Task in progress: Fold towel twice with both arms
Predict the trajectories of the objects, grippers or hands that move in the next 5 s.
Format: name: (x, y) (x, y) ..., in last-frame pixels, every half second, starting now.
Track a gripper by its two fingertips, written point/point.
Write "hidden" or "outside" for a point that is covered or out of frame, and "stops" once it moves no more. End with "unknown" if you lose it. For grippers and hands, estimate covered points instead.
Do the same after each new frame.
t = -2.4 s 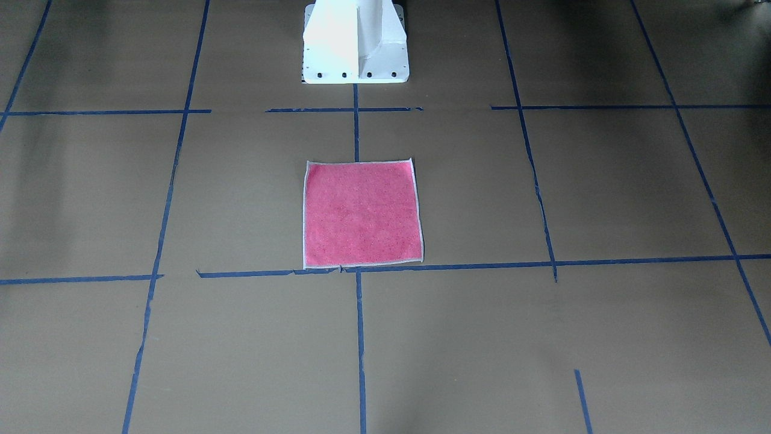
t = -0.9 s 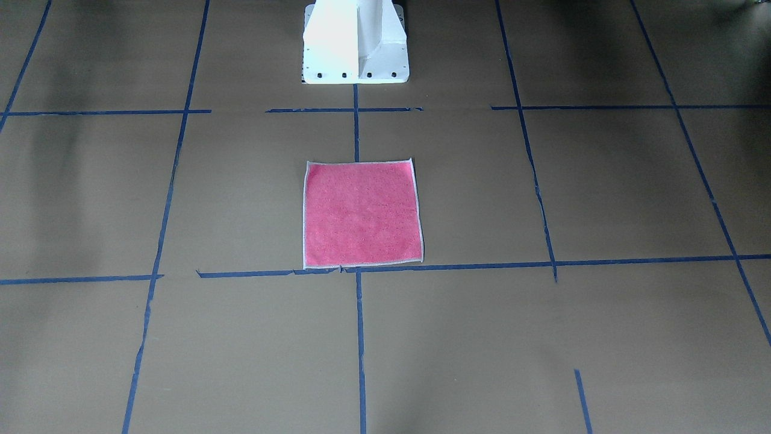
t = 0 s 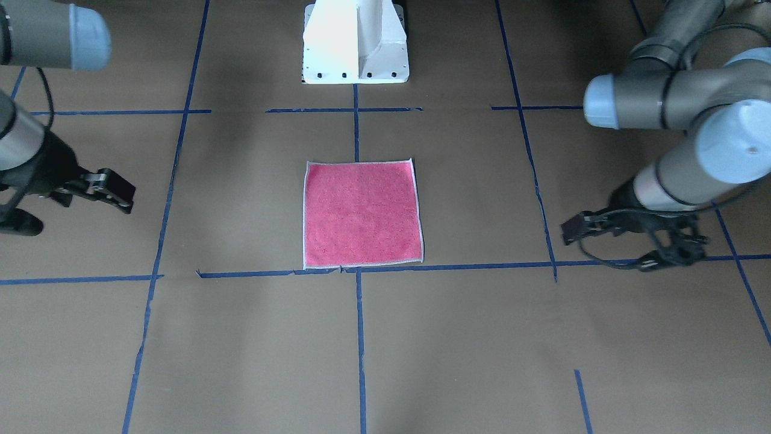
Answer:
robot's left gripper: (620, 233)/(575, 240) (491, 200)/(450, 216) (431, 160)/(396, 182) (417, 146)/(388, 169) (426, 148)/(398, 170) (423, 145)/(395, 166) (424, 148)/(396, 169) (426, 152)/(398, 172) (423, 153)/(397, 171) (418, 157)/(401, 169) (414, 160)/(404, 167)
robot's right gripper: (127, 207)/(71, 201) (202, 191)/(153, 177) (256, 177)/(215, 160) (296, 164)/(256, 151) (316, 169)/(278, 156) (323, 172)/(286, 160) stops

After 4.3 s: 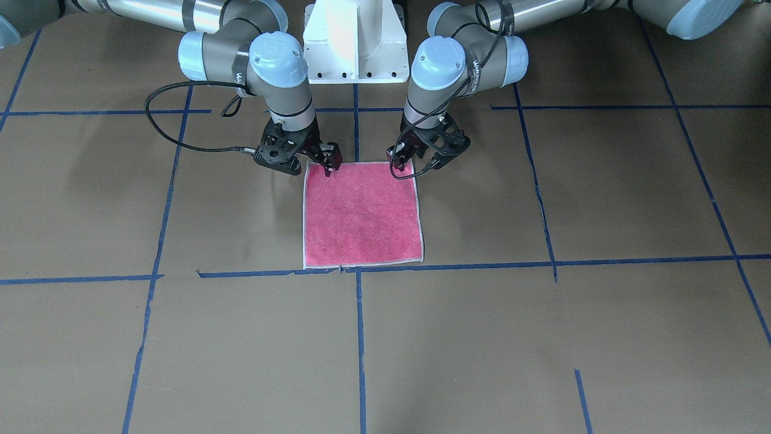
robot's left gripper: (419, 156)/(400, 169) (415, 159)/(403, 167) (413, 161)/(405, 166) (409, 163)/(407, 164) (407, 163)/(407, 163) stops
robot's right gripper: (328, 173)/(291, 162) (328, 173)/(291, 162) (328, 173)/(292, 162) (329, 173)/(292, 161) (329, 172)/(292, 161) (328, 172)/(291, 160) (324, 173)/(290, 161) (316, 172)/(298, 166) (310, 170)/(305, 168) (308, 170)/(308, 170) (304, 174)/(304, 174)

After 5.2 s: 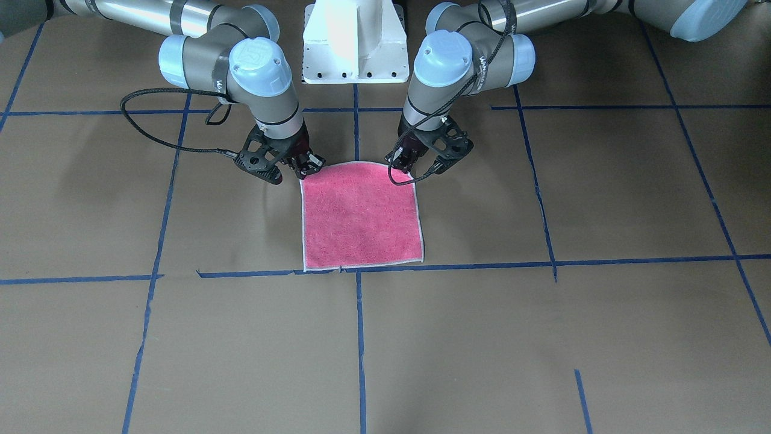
pink and gray towel: (361, 216) (361, 220) (362, 225) (362, 229) (363, 233) (363, 236) stops
robot's left gripper: (405, 171)/(405, 171) (412, 181)/(412, 181) (413, 186)/(413, 187) (414, 200)/(414, 200) (418, 212)/(417, 212) (416, 223)/(416, 223) (419, 231)/(419, 231) (421, 237)/(421, 237) (421, 242)/(421, 242) (426, 241)/(419, 250) (452, 238)/(429, 265)
robot's right gripper: (303, 176)/(303, 176) (303, 179)/(303, 179) (306, 188)/(306, 188) (308, 199)/(308, 199) (302, 211)/(302, 211) (305, 223)/(305, 223) (305, 229)/(304, 228) (304, 235)/(304, 235) (304, 241)/(304, 241) (304, 247)/(295, 242) (287, 269)/(253, 249)

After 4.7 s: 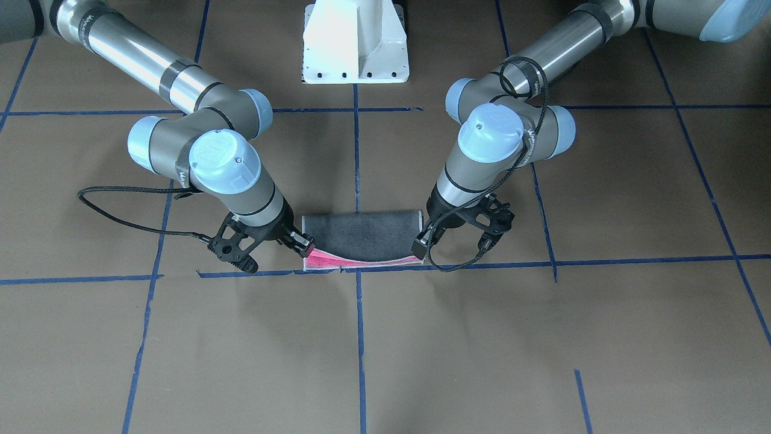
robot's left gripper: (431, 241)/(420, 255) (461, 240)/(437, 267) (471, 239)/(442, 261) (448, 220)/(416, 234) (438, 214)/(407, 221) (430, 215)/(409, 220) (425, 211)/(406, 215) (420, 211)/(408, 214) (417, 212)/(409, 213) stops
robot's right gripper: (303, 253)/(285, 242) (273, 275)/(238, 254) (232, 275)/(196, 255) (224, 273)/(188, 254) stops

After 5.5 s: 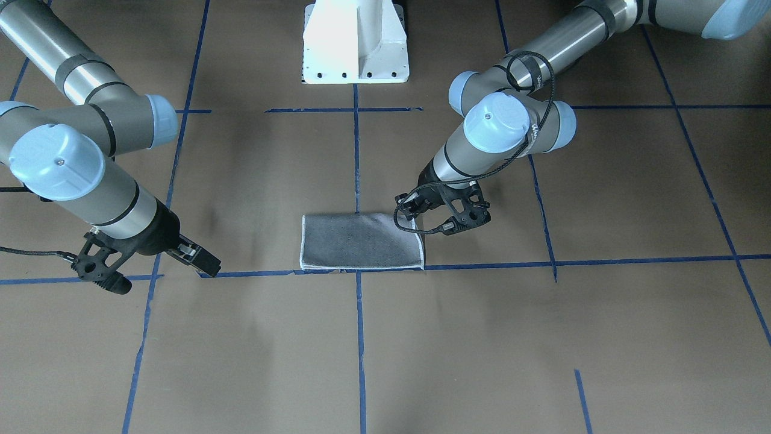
pink and gray towel: (361, 241) (353, 241) (344, 241) (339, 241) (335, 240) stops
robot's left gripper: (409, 217)/(408, 217) (385, 213)/(384, 213) (353, 218)/(353, 219) (336, 222)/(335, 222) (326, 217)/(325, 217) (312, 211)/(311, 211) (312, 210)/(305, 208) (351, 220)/(315, 211) (437, 216)/(393, 205) (561, 194)/(512, 183) (717, 185)/(665, 176)
robot's right gripper: (214, 271)/(178, 252) (184, 270)/(147, 252) (162, 264)/(124, 247) (149, 261)/(112, 245) (145, 256)/(108, 240) (144, 253)/(108, 237) (145, 253)/(108, 237) (141, 255)/(104, 239) (128, 259)/(90, 243) (56, 254)/(13, 246) outside

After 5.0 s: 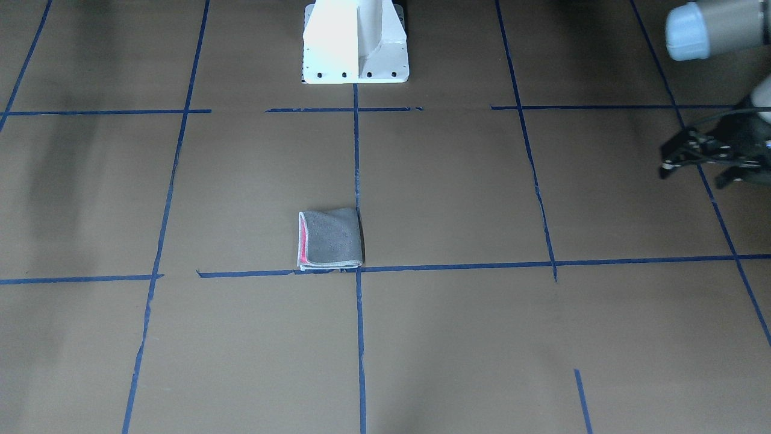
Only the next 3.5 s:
robot's left gripper: (717, 185)/(665, 176) outside outside outside outside outside outside outside

